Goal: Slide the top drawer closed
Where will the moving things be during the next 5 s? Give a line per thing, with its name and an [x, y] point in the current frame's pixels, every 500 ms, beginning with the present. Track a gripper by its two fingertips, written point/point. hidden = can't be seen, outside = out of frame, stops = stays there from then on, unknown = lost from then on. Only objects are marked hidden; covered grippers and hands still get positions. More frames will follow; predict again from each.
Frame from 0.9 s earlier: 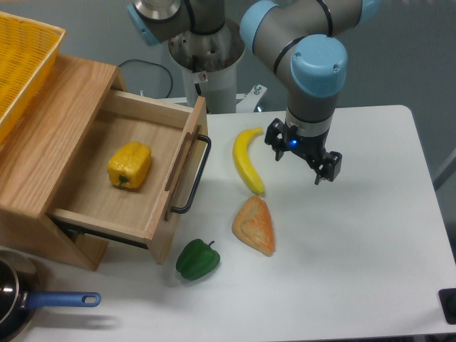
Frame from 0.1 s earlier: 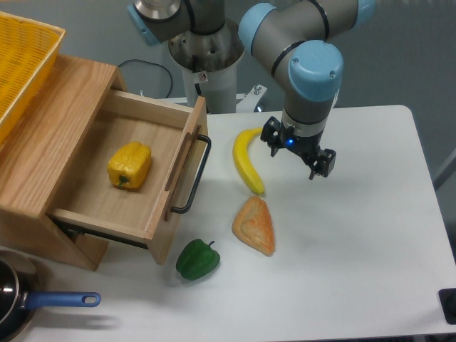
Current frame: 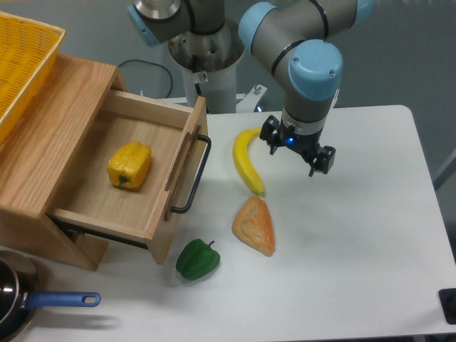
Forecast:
wooden top drawer with black handle: [137, 172] [137, 172] [137, 172] [137, 172] [137, 172] [128, 171] [115, 168] [96, 165] [78, 161] [65, 158] [58, 156]
yellow bell pepper: [130, 165] [130, 165] [130, 165] [130, 165] [130, 165] [121, 163] [107, 160] [89, 155] [73, 151] hidden hidden
gripper: [311, 172]/[275, 152] [304, 170]/[268, 154] [278, 172]/[269, 169] [247, 173]/[245, 172] [224, 174]/[221, 173] [200, 173]/[197, 172] [188, 174]/[185, 172] [165, 171]/[162, 170] [142, 168]/[139, 167] [128, 166]/[125, 165] [120, 165]/[116, 164]

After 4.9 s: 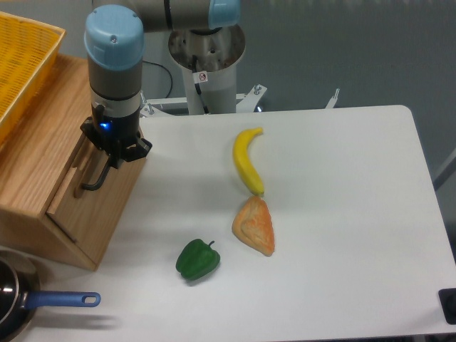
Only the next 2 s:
gripper: [120, 165]/[117, 164] [114, 164]/[110, 162] [109, 163]/[105, 161] [147, 177]/[133, 172] [246, 174]/[202, 164]

